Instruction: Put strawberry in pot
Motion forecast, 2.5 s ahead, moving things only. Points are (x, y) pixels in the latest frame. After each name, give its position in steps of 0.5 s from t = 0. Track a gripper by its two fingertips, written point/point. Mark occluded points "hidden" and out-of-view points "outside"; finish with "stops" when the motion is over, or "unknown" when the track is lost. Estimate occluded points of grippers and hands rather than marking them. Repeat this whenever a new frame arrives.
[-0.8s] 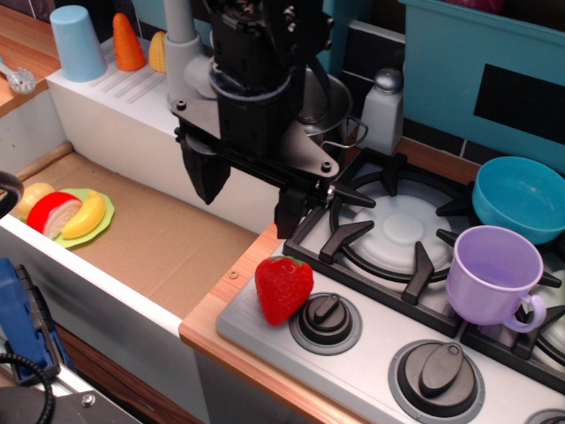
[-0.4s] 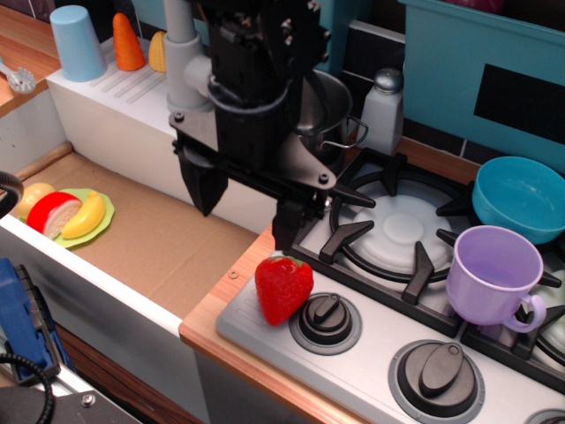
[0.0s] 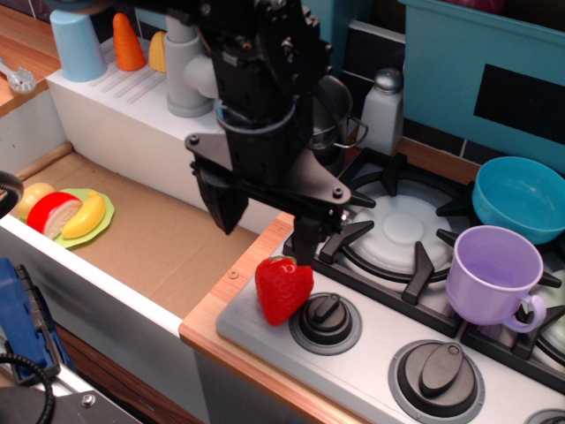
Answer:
black robot gripper: (228, 234)/(303, 266) (236, 258)/(309, 288) (246, 273)/(318, 302) (252, 278)/(325, 305) (249, 287)/(315, 310) (252, 288)/(312, 308)

